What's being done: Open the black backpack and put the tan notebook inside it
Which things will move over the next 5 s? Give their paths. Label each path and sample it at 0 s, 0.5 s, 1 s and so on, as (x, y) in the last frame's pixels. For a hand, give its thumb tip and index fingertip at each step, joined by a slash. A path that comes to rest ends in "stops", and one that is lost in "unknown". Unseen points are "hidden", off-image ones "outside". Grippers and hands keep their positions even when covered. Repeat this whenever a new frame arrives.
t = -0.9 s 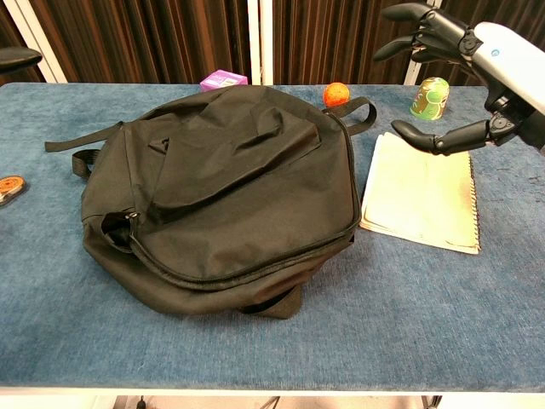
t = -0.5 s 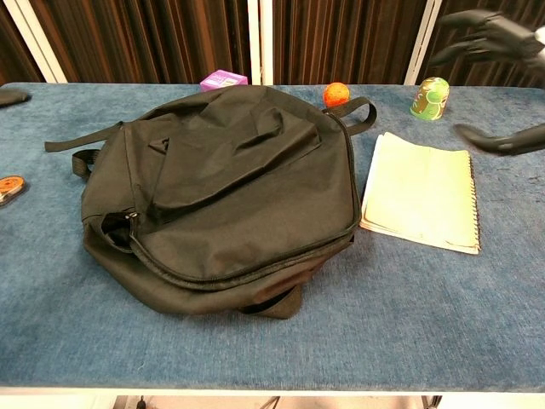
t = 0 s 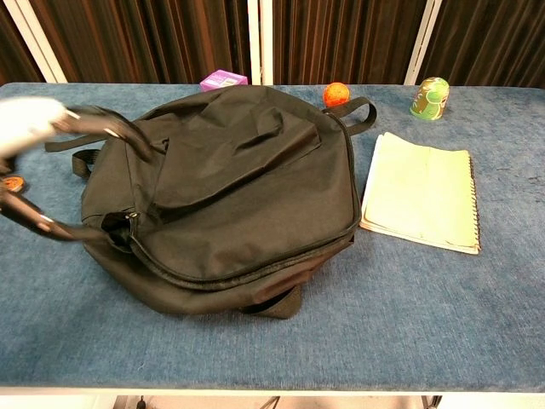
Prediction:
black backpack: (223, 198) (223, 198) (222, 198) (222, 197) (226, 179) (228, 174) (228, 174) stops
tan spiral notebook: (422, 193) (422, 193) (422, 193) (422, 193) (422, 193) (422, 193) (419, 192) (409, 187) (386, 163) (372, 148) (371, 147)
left robot hand: (104, 236)/(153, 158) (184, 273)/(241, 185) (228, 273)/(273, 193) (233, 178)/(244, 137) (232, 87)/(230, 62) (236, 66)/(230, 47) (239, 66)/(231, 49) (240, 70)/(231, 52) (239, 63)/(231, 46) (235, 53)/(227, 36) (232, 51)/(225, 35)
right robot hand: outside outside outside outside (543, 196)/(527, 145) (514, 220)/(472, 166) (480, 232)/(424, 180) (451, 219)/(406, 178) (413, 185)/(376, 156) (378, 170)/(354, 144) (375, 170)/(375, 161)

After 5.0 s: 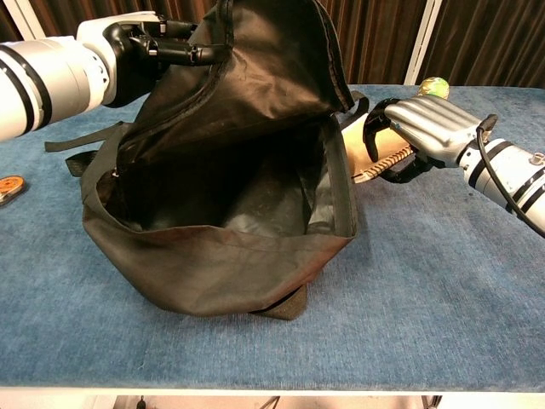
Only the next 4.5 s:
black backpack: (228, 170) (227, 166) (225, 164) (230, 157) (232, 153) (229, 153) (224, 153) (227, 170) (231, 195) (231, 199)
tan spiral notebook: (371, 147) (389, 156) (441, 134) (343, 143) (279, 154) (244, 164) (233, 178) (234, 184) (234, 182) hidden
left robot hand: (232, 51)/(225, 35) (227, 42)/(220, 24) (221, 32)/(213, 15) (224, 12)/(215, 3) (216, 5)/(207, 0) (205, 1)/(198, 0) (196, 2)/(191, 0) (192, 62)/(188, 47) (170, 187)/(199, 157) outside
right robot hand: (375, 170)/(375, 161) (405, 179)/(403, 167) (499, 163)/(488, 133) (431, 165)/(402, 127) (339, 166)/(321, 141) (281, 176)/(271, 159) (271, 197)/(251, 137) (399, 206)/(360, 101) outside outside

